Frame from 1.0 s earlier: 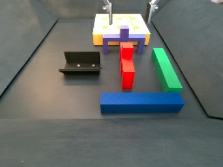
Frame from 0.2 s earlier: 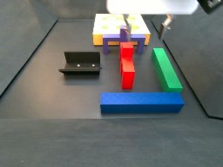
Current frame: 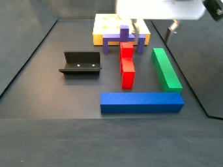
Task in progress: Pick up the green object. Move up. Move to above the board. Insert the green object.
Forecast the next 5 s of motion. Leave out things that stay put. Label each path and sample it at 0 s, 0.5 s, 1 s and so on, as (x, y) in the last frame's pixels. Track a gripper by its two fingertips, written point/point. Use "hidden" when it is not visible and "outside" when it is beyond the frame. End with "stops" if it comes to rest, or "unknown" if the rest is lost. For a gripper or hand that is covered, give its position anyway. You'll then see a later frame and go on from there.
gripper: (136, 42)/(164, 42) (154, 52)/(180, 53) (152, 58)/(177, 59) (153, 65)/(178, 66) (153, 67)/(177, 67) (159, 67)/(171, 67) (158, 66)/(169, 66) (159, 66)/(170, 66) (162, 56)/(174, 56) (175, 18)/(190, 18) outside

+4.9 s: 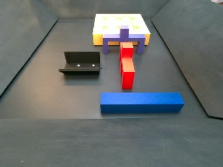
green rectangular bar: hidden hidden hidden hidden hidden hidden hidden (126, 1) (127, 4) (128, 8) (129, 12)
gripper: outside outside outside outside outside outside outside outside outside/(130, 0) (122, 4)/(130, 6) (123, 8)/(131, 9)

